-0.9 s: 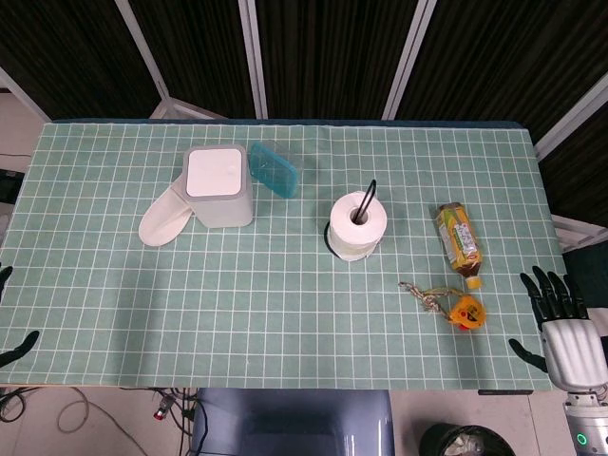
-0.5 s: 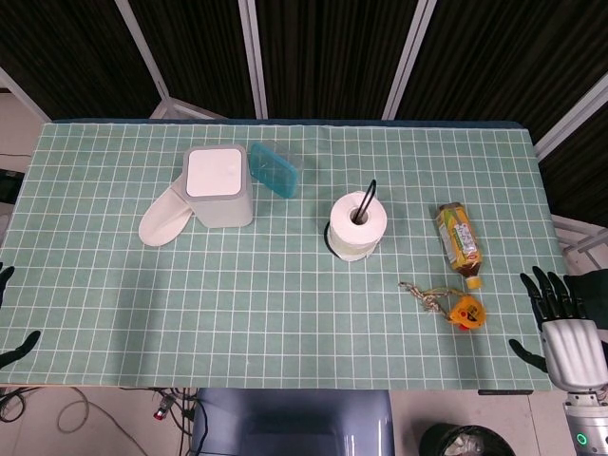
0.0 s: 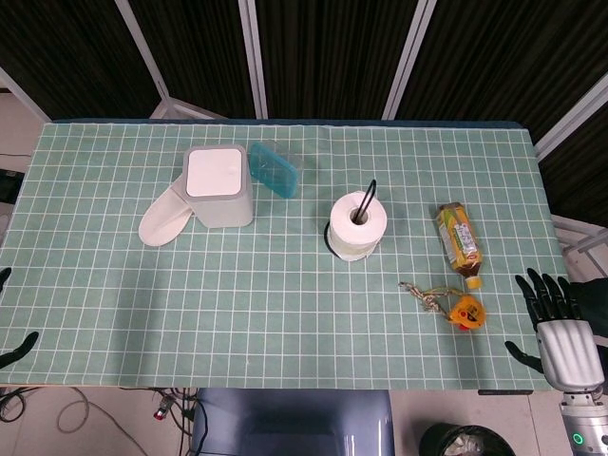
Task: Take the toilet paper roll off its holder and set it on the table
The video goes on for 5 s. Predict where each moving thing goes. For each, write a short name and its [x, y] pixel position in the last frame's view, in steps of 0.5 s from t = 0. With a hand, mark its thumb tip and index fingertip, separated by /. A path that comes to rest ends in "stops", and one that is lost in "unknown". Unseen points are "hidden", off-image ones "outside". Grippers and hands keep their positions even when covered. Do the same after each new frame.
white toilet paper roll: [357, 226] [357, 226] [357, 226] [357, 226] [355, 225] [350, 223] [347, 218] [349, 210] [349, 191] [378, 139] [447, 151]
black wire roll holder: [351, 223] [351, 223] [351, 223] [351, 223] [351, 223] [348, 221] [343, 216] [343, 212] [335, 210] stops
left robot hand: [36, 333]/[9, 269] [41, 334]/[16, 270] [42, 334]/[17, 270] [40, 333]/[15, 269] [37, 332]/[13, 267] [34, 332]/[9, 267] [30, 332]/[3, 267] [28, 331]/[1, 269] stops
right robot hand: [507, 343]/[518, 276] [458, 323]/[479, 255] [404, 298]/[431, 236] [368, 276]/[396, 220] [350, 259]/[382, 209] [340, 249]/[374, 201] [335, 241]/[372, 198] [338, 231]/[377, 194] [337, 217]/[381, 176] [364, 177]/[417, 122] [429, 195]/[494, 131]

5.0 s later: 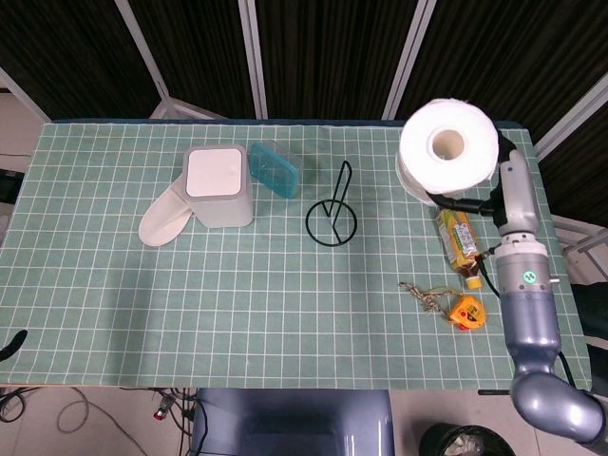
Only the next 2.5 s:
white toilet paper roll: [447, 151] [406, 253] [358, 290] [318, 285] [313, 291] [317, 291]
right robot hand: [429, 195]/[494, 131] [404, 291]/[441, 228] [361, 324]/[385, 264] [321, 316]/[339, 259] [320, 316]/[333, 253] [356, 302]/[371, 233]

